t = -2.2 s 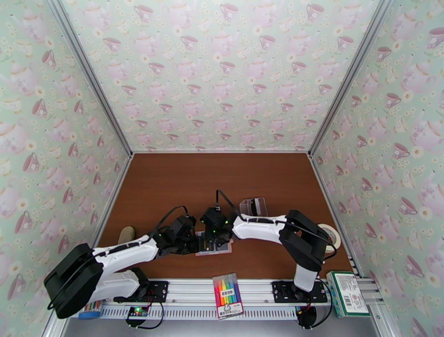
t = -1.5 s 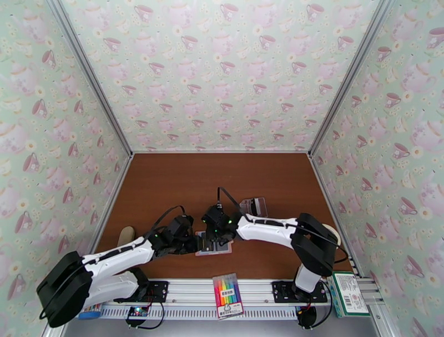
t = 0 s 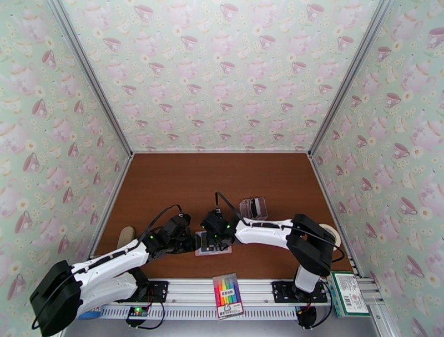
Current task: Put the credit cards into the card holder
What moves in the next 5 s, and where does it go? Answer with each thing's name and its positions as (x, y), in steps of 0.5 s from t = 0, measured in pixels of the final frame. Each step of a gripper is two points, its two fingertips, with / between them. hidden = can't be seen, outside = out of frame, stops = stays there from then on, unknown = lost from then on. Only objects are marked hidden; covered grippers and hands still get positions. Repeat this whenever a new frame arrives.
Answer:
left gripper: (201, 239)/(201, 247) (202, 239)/(202, 246) (202, 238)/(202, 246) (204, 238)/(204, 246) (205, 239)/(205, 246) (207, 239)/(207, 247) (210, 239)/(210, 247) (220, 238)/(220, 245) (222, 236)/(222, 245) (217, 236)/(217, 244) (213, 236)/(213, 244)
right gripper: (211, 248)/(211, 242) (211, 248)/(211, 242) (211, 248)/(211, 242) (211, 248)/(211, 242) (211, 248)/(211, 242) (211, 248)/(211, 242) (213, 246)/(213, 240) (224, 242)/(224, 236) (239, 240)/(239, 234) (248, 224)/(251, 220) (254, 215)/(259, 212)

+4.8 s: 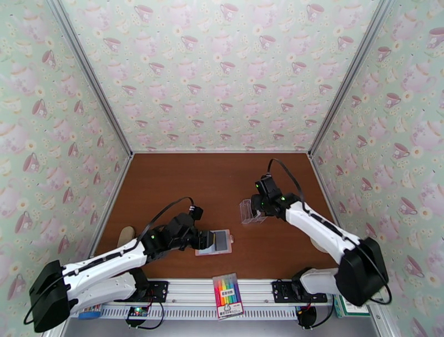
clear plastic card box: (253, 211) (253, 211) (254, 211) (255, 211) (258, 211) (259, 211) (260, 211) stops
white credit card: (257, 207) (257, 207) (257, 208) (259, 208) (261, 208) (263, 209) (264, 209) stops
right gripper: (254, 215)/(259, 212) (254, 215)/(260, 213) (255, 215)/(261, 213) (256, 216)/(261, 214) (259, 216)/(263, 214) (260, 216)/(265, 214) stops

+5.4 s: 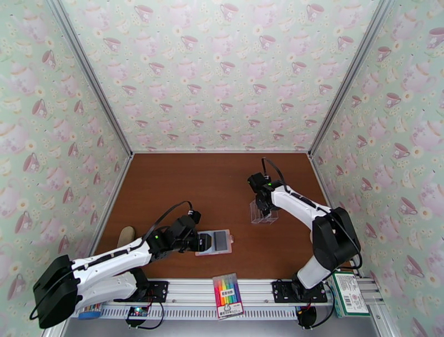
clear plastic card box: (264, 211) (265, 211) (264, 211) (263, 212) (260, 213) (253, 216) (253, 216) stops
white credit card: (268, 209) (268, 209) (268, 210) (267, 211) (264, 212) (257, 214) stops
right gripper: (265, 217)/(268, 214) (265, 216)/(269, 214) (264, 217)/(269, 215) (262, 218)/(268, 217) (259, 219)/(266, 219) (252, 221)/(259, 219) (252, 221)/(259, 219) (253, 220)/(259, 218) stops

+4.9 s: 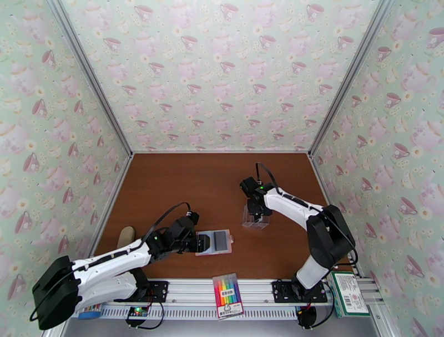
clear plastic card box: (257, 217) (257, 217) (259, 217) (260, 217) (261, 217) (261, 217) (261, 217) (262, 217) (265, 218) (266, 218) (271, 218)
white credit card: (260, 215) (260, 215) (262, 216) (264, 216) (264, 216) (264, 216) (264, 216) (265, 216) (268, 216) (269, 216) (274, 216)
right gripper: (256, 221)/(262, 218) (256, 221)/(262, 219) (259, 222)/(263, 219) (260, 222)/(263, 219) (260, 222)/(264, 219) (260, 221)/(264, 219) (260, 222)/(266, 219) (262, 222)/(266, 219) (265, 223)/(268, 220) (266, 223)/(268, 220) (271, 223)/(273, 220)

